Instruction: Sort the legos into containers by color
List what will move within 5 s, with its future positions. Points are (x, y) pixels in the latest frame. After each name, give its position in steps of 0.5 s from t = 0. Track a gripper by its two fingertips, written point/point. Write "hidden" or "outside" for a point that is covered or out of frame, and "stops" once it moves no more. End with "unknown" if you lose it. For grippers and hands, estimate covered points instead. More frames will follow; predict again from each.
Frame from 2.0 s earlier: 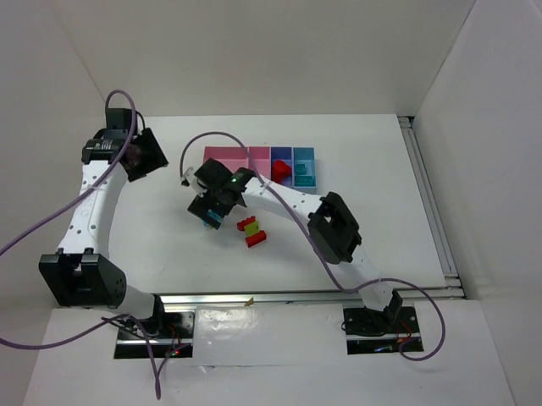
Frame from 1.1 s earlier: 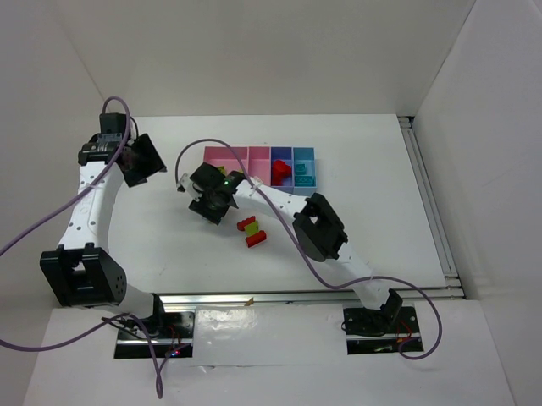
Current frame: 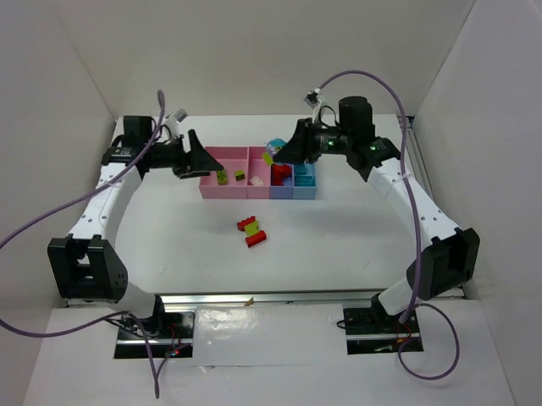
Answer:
rounded teal printed lego: (276, 149) (278, 152) (278, 150) (278, 153) (278, 152) (278, 152) (278, 152) (277, 154) (294, 146) (304, 157) (304, 164)
small lime green brick: (268, 158) (268, 161) (269, 159) (269, 162) (270, 162) (270, 161) (270, 161) (268, 161) (241, 156) hidden (223, 173)
robot's left gripper: (209, 172)/(221, 167) (247, 168)/(262, 172) (244, 164)/(253, 168) (253, 165)/(268, 177) (255, 162)/(276, 181) (258, 154)/(274, 169) (264, 157)/(278, 170) (264, 158)/(273, 166) (235, 155)/(245, 160) (224, 160)/(234, 161) (218, 170)/(228, 169)
robot's right gripper: (273, 158)/(278, 156) (275, 160)/(277, 161) (277, 158)/(278, 159) (276, 160)/(278, 162) (276, 158)/(278, 161) (275, 158)/(277, 161) (275, 159)/(277, 162) (274, 161)/(276, 164) (290, 152)/(293, 156) (301, 163)/(310, 166) (299, 165)/(314, 168)

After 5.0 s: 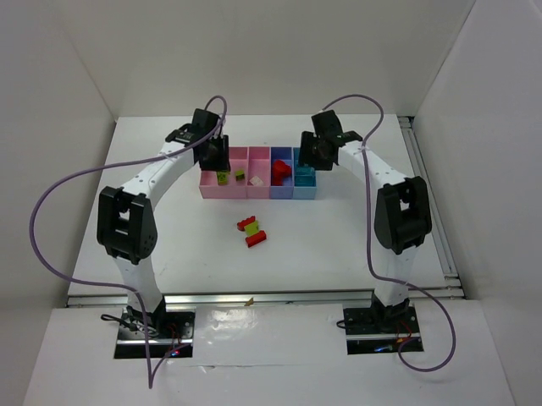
small lime green brick: (223, 173) (229, 182) (229, 182) (229, 182) (229, 182) (229, 182) (229, 182) (229, 182) hidden hidden hidden
red studded brick: (246, 223) (246, 223) (246, 223) (246, 223) (246, 223) (246, 223) (247, 222) (248, 215) (247, 204) (247, 204) (244, 201)
lime green brick: (252, 228) (252, 228) (252, 228) (252, 228) (252, 228) hidden hidden hidden (253, 211) stops
long red brick: (256, 239) (256, 239) (256, 239) (256, 239) (256, 239) (256, 239) (259, 236) (262, 231) (260, 223) stops
robot's left gripper: (217, 169)/(228, 169) (213, 165)/(235, 164) (194, 165)/(217, 161) (184, 172)/(206, 165) (189, 179)/(210, 172) (191, 180)/(212, 173) (192, 180)/(213, 174) (214, 186)/(233, 181) (241, 203)/(254, 199) (247, 207)/(255, 204) (246, 204)/(250, 202)
robot's right gripper: (299, 165)/(315, 168) (295, 163)/(315, 166) (262, 201)/(281, 195) (247, 233)/(264, 223) (245, 235)/(266, 223) (248, 234)/(262, 225) (249, 233)/(257, 228) (257, 224)/(265, 218) (254, 216)/(262, 211) stops

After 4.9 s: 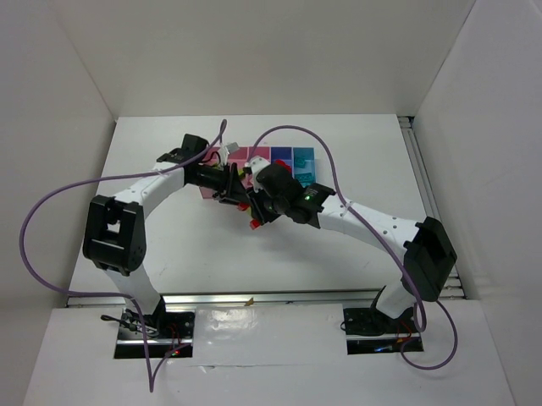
red studded brick: (246, 203) (236, 195) (227, 183) (223, 175) (226, 163) (228, 157) (228, 156) (228, 158) (227, 160) (221, 159) (202, 155)
lime green brick: (252, 211) (243, 200) (235, 187) (232, 179) (235, 166) (236, 160) (236, 159) (237, 161) (236, 164) (242, 165) (234, 157)
long red brick: (258, 222) (262, 222) (269, 229) (271, 235) stops
robot's left gripper: (247, 204)/(251, 202) (237, 197)/(241, 195) (227, 187)/(233, 184) (221, 178)/(227, 176) (227, 167)/(230, 164) (230, 160)/(231, 157) (230, 159)/(231, 157) (230, 161)/(231, 159) (230, 164)/(231, 162) (223, 162)/(225, 159) (202, 158)/(207, 154)
robot's right gripper: (254, 215)/(262, 209) (256, 216)/(264, 210) (263, 222)/(271, 217) (262, 228)/(279, 218) (261, 163)/(276, 161) (246, 162)/(251, 163) (240, 165)/(242, 168) (236, 164)/(237, 166) (235, 164)/(236, 165) (244, 167)/(247, 169) (234, 156)/(240, 157)

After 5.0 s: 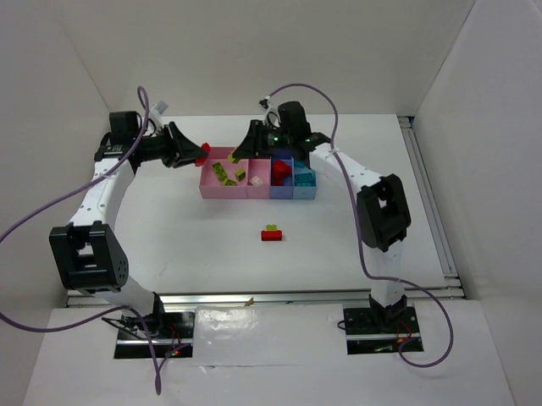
red studded brick: (202, 155) (191, 164) (217, 160) (266, 157) (280, 165) stops
lime green brick: (234, 157) (225, 171) stops
robot's left gripper: (202, 158)/(207, 154) (187, 170)/(193, 165) (207, 163)/(214, 160) (265, 160)/(273, 158) (271, 165)/(288, 162) (267, 160)/(287, 157) (222, 127)/(242, 121) (223, 145)/(242, 139) (220, 149)/(239, 144) stops
robot's right gripper: (233, 156)/(239, 157) (218, 169)/(235, 168) (255, 150)/(265, 150) (335, 149)/(347, 152) (349, 157)/(361, 161) (333, 164)/(346, 168) (273, 228)/(293, 222) (266, 228)/(284, 227) (265, 224)/(278, 223) stops

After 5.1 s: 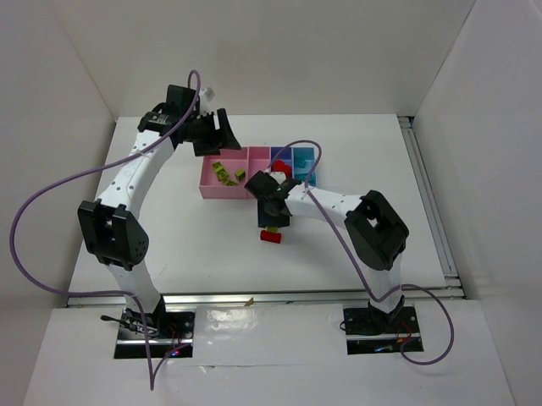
small lime green brick: (272, 229) (269, 229) (269, 231) (268, 228) (262, 205) (267, 188) (267, 188) (266, 187) (266, 184) (266, 173) (256, 165)
long red brick: (270, 237) (269, 237) (269, 238) (269, 235) (262, 213) (267, 196) (267, 195) (266, 194) (266, 193) (262, 195) (233, 205)
robot's left gripper: (220, 152)/(239, 147) (220, 153)/(239, 148) (220, 153)/(239, 148) (218, 153)/(237, 147) (215, 158)/(234, 152) (235, 198)/(249, 191) (250, 200)/(262, 193) (253, 196)/(265, 192) (259, 194)/(263, 193) (255, 199)/(260, 198) (217, 208)/(224, 206)
robot's right gripper: (266, 226)/(278, 225) (261, 227)/(274, 226) (263, 228)/(273, 228) (264, 230)/(274, 229) (257, 203)/(266, 202) (263, 185)/(273, 186) (261, 186)/(271, 187) (261, 183)/(270, 184) (260, 183)/(270, 184) (263, 163)/(273, 165) (250, 155)/(259, 156)

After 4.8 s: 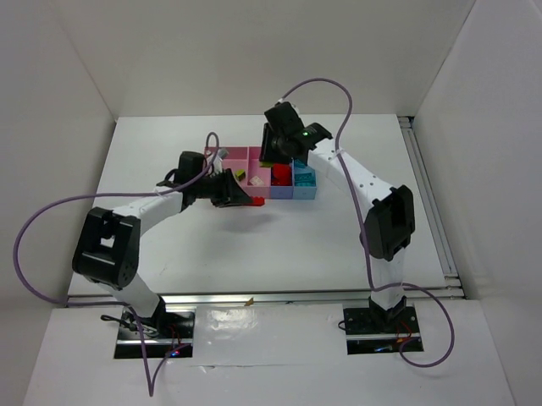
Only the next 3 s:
small lime green brick: (267, 163) (243, 167) stops
long red brick: (254, 201) (209, 210) (210, 197) (256, 165) (279, 150) (281, 154) (281, 158)
robot's left gripper: (245, 203)/(250, 201) (197, 213)/(205, 211) (200, 199)/(207, 197) (250, 162)/(258, 161) (274, 146)/(281, 144) (270, 155)/(291, 151) (251, 125)/(275, 124)
robot's right gripper: (261, 159)/(271, 160) (238, 164)/(247, 165) (233, 155)/(251, 157) (338, 144)/(355, 152) (351, 155)/(368, 164) (349, 154)/(373, 167) (353, 153)/(379, 167)

